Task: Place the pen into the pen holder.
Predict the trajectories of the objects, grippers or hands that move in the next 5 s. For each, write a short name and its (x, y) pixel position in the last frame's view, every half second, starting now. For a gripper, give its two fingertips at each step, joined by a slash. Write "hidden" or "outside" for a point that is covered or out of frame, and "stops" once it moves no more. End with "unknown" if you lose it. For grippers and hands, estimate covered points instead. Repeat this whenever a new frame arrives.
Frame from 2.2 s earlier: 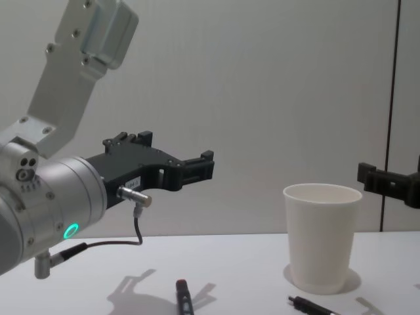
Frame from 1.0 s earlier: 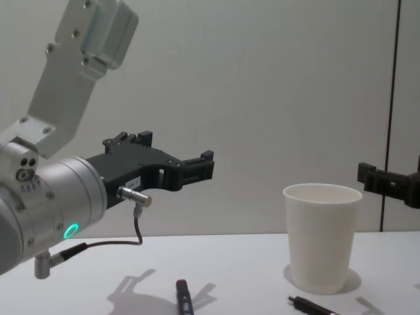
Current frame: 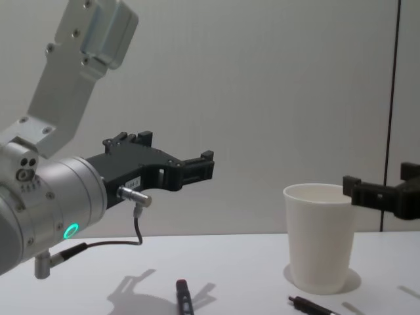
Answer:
right gripper: (347, 184)/(405, 171) (362, 218)/(417, 197) (357, 268)/(407, 239) (341, 308)/(389, 275) (331, 314)/(378, 290) (327, 314)/(374, 297) (324, 314)/(371, 302) (322, 314)/(368, 305) (319, 314)/(365, 307) (317, 314)/(361, 307) (315, 314)/(358, 306)

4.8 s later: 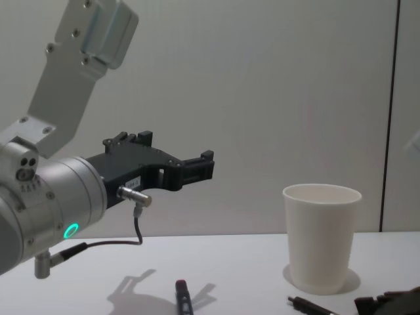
black ballpoint pen: (339, 314) (339, 314) (339, 314) (340, 314) (338, 302) (335, 259) (334, 206) (336, 148) (334, 117) (334, 115) (326, 125)
right gripper: (315, 314)/(359, 306) (319, 314)/(355, 308) (331, 314)/(350, 313) (333, 313)/(346, 310) (321, 295)/(331, 287) (316, 251)/(326, 243) (316, 198)/(326, 190) (319, 139)/(331, 132) (320, 110)/(332, 102) (320, 108)/(333, 101) (314, 119)/(325, 112)

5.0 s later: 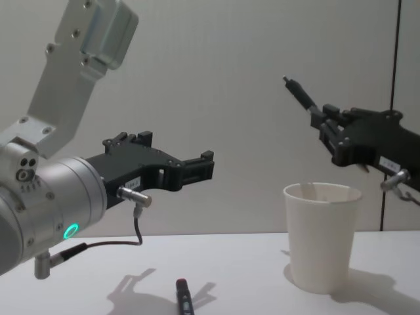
black ballpoint pen: (326, 125) (312, 144) (300, 159) hidden (312, 218) stops
left gripper: (148, 136)/(209, 156) (148, 136)/(209, 156) (148, 136)/(209, 156) (148, 136)/(209, 156) (148, 136)/(209, 156) (148, 136)/(209, 156) (148, 136)/(209, 156) (148, 136)/(209, 156) (148, 136)/(209, 156) (148, 136)/(209, 156) (150, 145)/(211, 165)
right gripper: (314, 119)/(325, 112) (299, 137)/(312, 131) (287, 152)/(299, 147) (274, 162)/(302, 146) (268, 161)/(311, 139) (275, 151)/(324, 130) (290, 148)/(341, 130) (308, 147)/(361, 132) (335, 159)/(390, 146) (362, 171)/(419, 161) (362, 171)/(419, 161)

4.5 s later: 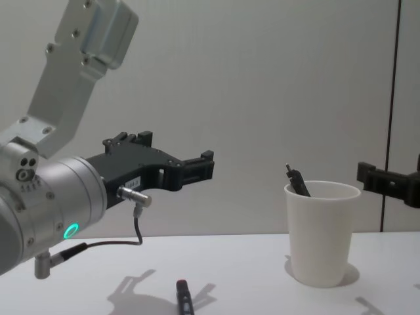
left gripper: (148, 136)/(209, 156) (150, 145)/(211, 165) (151, 154)/(213, 173) (155, 174)/(217, 193) (163, 212)/(227, 232) (169, 247)/(235, 267) (169, 266)/(236, 287) (169, 286)/(238, 307) (172, 295)/(242, 314) (170, 302)/(235, 314) (166, 308)/(232, 314)

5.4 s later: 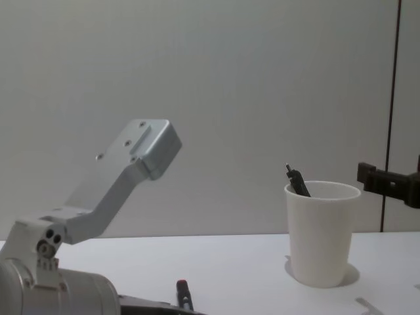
black marker with red ends: (186, 311) (192, 312) (202, 314) (194, 307) (178, 264) (180, 197) (207, 146) (252, 133) (284, 140) (296, 144) (298, 145)
left gripper: (167, 309)/(230, 314) (181, 314)/(213, 314) (189, 314)/(203, 314) (184, 302)/(199, 306) (173, 253)/(188, 258) (175, 186)/(190, 192) (200, 137)/(216, 142) (244, 125)/(261, 132) (276, 133)/(292, 140) (287, 137)/(303, 144) (289, 138)/(305, 145)
right gripper: (362, 171)/(419, 161) (362, 171)/(419, 161) (362, 171)/(419, 161) (362, 171)/(419, 161) (362, 171)/(419, 161) (362, 171)/(419, 161) (362, 171)/(419, 161) (362, 171)/(419, 161) (362, 171)/(419, 161) (361, 171)/(419, 161) (365, 158)/(419, 159)

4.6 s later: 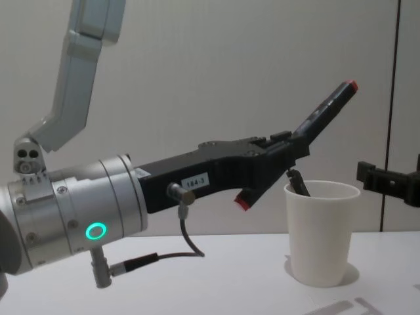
right gripper: (361, 171)/(419, 161) (366, 155)/(418, 158) (372, 140)/(417, 156) (377, 125)/(415, 154) (352, 115)/(390, 152) (328, 104)/(366, 147) (311, 98)/(348, 147) (298, 96)/(333, 151) (293, 97)/(328, 154) (296, 94)/(332, 150) (299, 91)/(337, 145)

